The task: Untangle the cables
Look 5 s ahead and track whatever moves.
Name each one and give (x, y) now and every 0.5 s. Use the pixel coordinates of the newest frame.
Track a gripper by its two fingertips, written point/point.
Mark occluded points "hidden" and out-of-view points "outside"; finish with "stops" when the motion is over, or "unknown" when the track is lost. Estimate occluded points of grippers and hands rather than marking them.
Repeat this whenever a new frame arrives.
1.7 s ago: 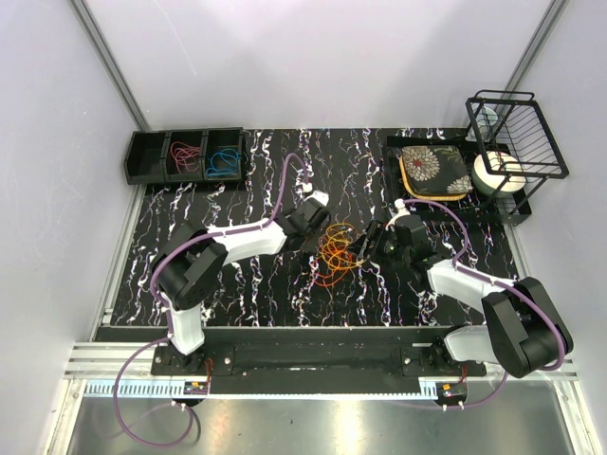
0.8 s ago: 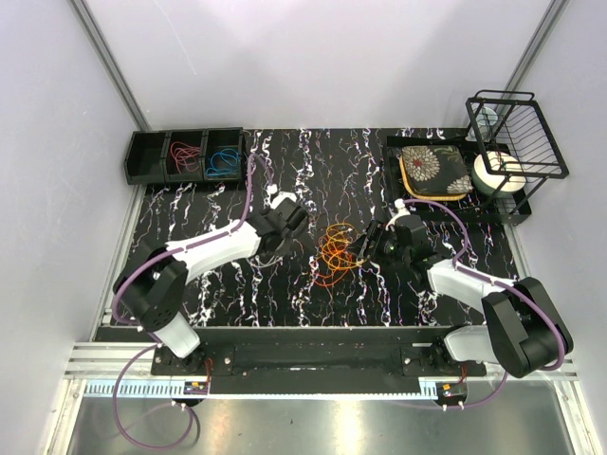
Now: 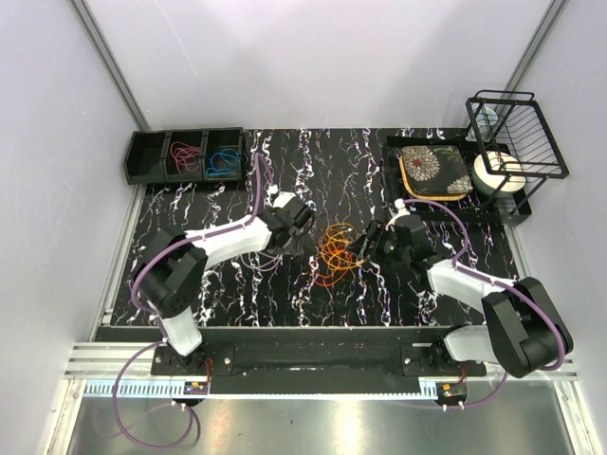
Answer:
white cable: (263, 255) (264, 254) (262, 250) (236, 229) (206, 200) (172, 170) (156, 159) (153, 155) (151, 158) hidden hidden
left gripper: (312, 246)/(294, 255) (306, 245)/(295, 252) (293, 238)/(288, 242) (252, 214)/(249, 216) (217, 182)/(214, 184) (181, 150)/(177, 152) (163, 139)/(159, 141) (160, 135)/(156, 137) (166, 123)/(128, 129) (176, 114)/(115, 122) (214, 130)/(160, 138)

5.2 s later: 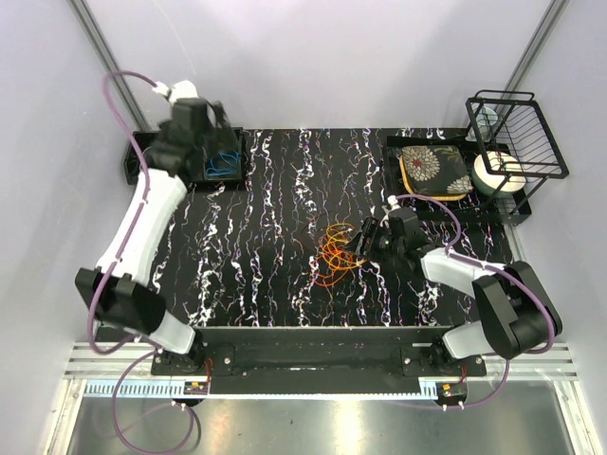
orange cable: (333, 262) (333, 262) (333, 262) (333, 262) (333, 260) (327, 246) (304, 196) (323, 244) (332, 267) (329, 266) (331, 247)
yellow cable: (340, 247) (340, 247) (340, 247) (340, 247) (341, 247) (342, 242) (342, 226) stops
thin brown cable: (316, 239) (316, 239) (316, 239) (316, 239) (316, 239) (318, 237) (325, 230) stops
left gripper: (233, 140)/(185, 148) (284, 223)/(281, 245) (308, 225)/(307, 251) (318, 227)/(316, 247) (320, 229)/(318, 235) (314, 202)/(310, 205) (290, 151)/(287, 155) (309, 217)/(307, 220) (322, 243)/(321, 245) (330, 237)/(329, 240) (322, 230)/(320, 239)
right gripper: (345, 247)/(358, 260) (347, 248)/(358, 261) (350, 249)/(361, 262) (351, 250)/(362, 263) (351, 250)/(362, 263) (351, 250)/(363, 262) (353, 247)/(363, 260) (346, 240)/(352, 247) (336, 243)/(340, 247) (331, 242)/(334, 246) (337, 219)/(339, 223)

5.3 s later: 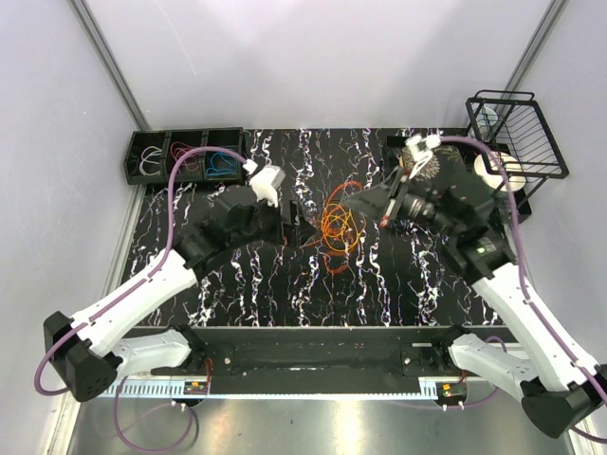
orange cable: (335, 228) (338, 243) (341, 258) (344, 256) (347, 248) (342, 243) (336, 248) (335, 260) (336, 274) (329, 279) (328, 279)
left gripper: (312, 224)/(308, 238) (310, 224)/(305, 237) (309, 224)/(302, 236) (308, 229)/(302, 238) (307, 237)/(302, 243) (311, 213)/(306, 218) (311, 214)/(308, 219) (314, 231)/(312, 237) (321, 247)/(319, 253) (323, 245)/(322, 261) (312, 244)/(310, 261)
right gripper: (341, 199)/(343, 203) (351, 212)/(352, 216) (360, 226)/(362, 229) (363, 226)/(365, 230) (365, 220)/(367, 224) (350, 225)/(352, 230) (336, 227)/(339, 231) (331, 234)/(334, 238) (329, 247)/(331, 251) (329, 249)/(331, 253) (322, 251)/(328, 257)

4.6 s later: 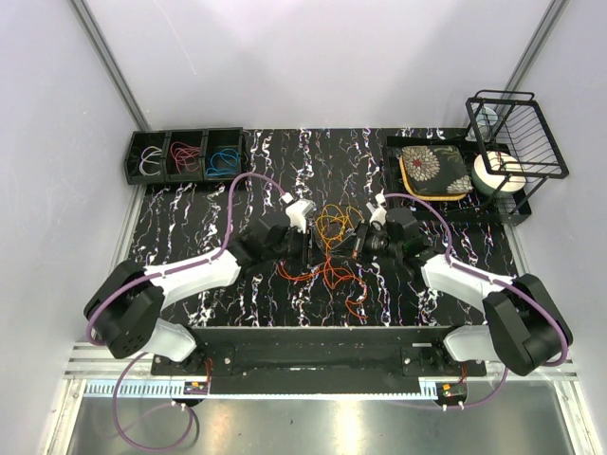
orange cable: (328, 280) (328, 279) (331, 281) (336, 286) (338, 287) (339, 285) (323, 276) (302, 260) (256, 222) (236, 165) (219, 121)
left gripper: (323, 245)/(322, 262) (309, 244)/(308, 260) (305, 249)/(302, 268) (319, 263)/(312, 283) (329, 272)/(319, 288) (317, 279)/(312, 284) (319, 266)/(314, 270) (302, 239)/(298, 242) (253, 195)/(249, 198) (229, 139)/(226, 142) (209, 99)/(206, 102)
right gripper: (329, 249)/(331, 253) (320, 251)/(327, 257) (321, 247)/(331, 256) (335, 246)/(346, 258) (341, 251)/(352, 264) (341, 253)/(352, 265) (344, 258)/(356, 271) (352, 259)/(365, 274) stops

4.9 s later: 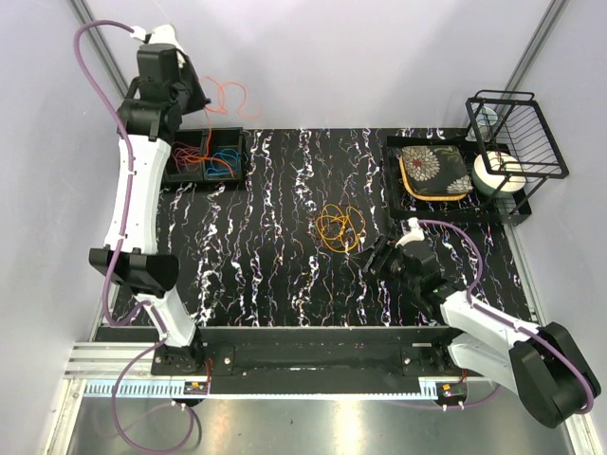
orange cable: (218, 123) (222, 114) (226, 110) (226, 128) (220, 141) (214, 146) (215, 148) (220, 151) stops
left gripper: (208, 100)/(205, 103) (213, 94)/(210, 97) (218, 93)/(215, 95) (217, 114)/(215, 117) (209, 132)/(206, 134) (201, 141)/(198, 143) (203, 144)/(199, 146) (215, 145)/(210, 148) (228, 146)/(217, 152) (242, 139)/(217, 150) (269, 150)/(245, 164)

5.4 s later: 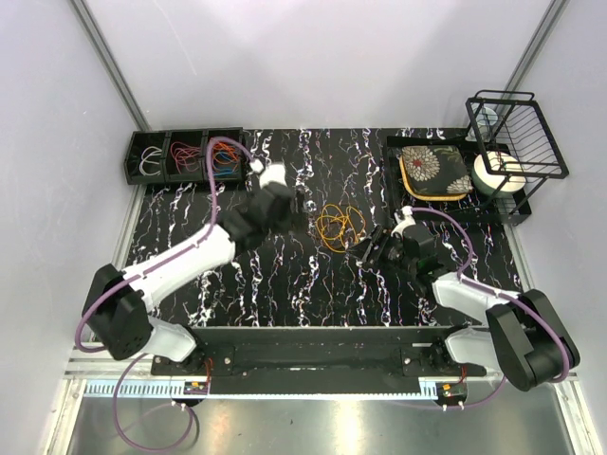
yellow cable: (340, 227) (340, 227) (340, 227) (341, 227) (341, 227) (341, 227) (341, 227) (342, 227) (341, 224) (334, 217) (328, 219)
thin brown cable: (325, 230) (325, 230) (325, 230) (325, 230) (325, 230) (325, 230) (325, 230) (325, 230) (322, 223) (312, 213) (299, 246)
left gripper: (304, 207)/(303, 232) (316, 241)/(311, 269) (328, 243)/(320, 261) (325, 240)/(318, 254) (320, 238)/(316, 251) (318, 237)/(314, 250) (318, 237)/(314, 247) (320, 237)/(316, 243) (318, 221)/(314, 225) (309, 194)/(304, 199) (297, 219)/(287, 239)

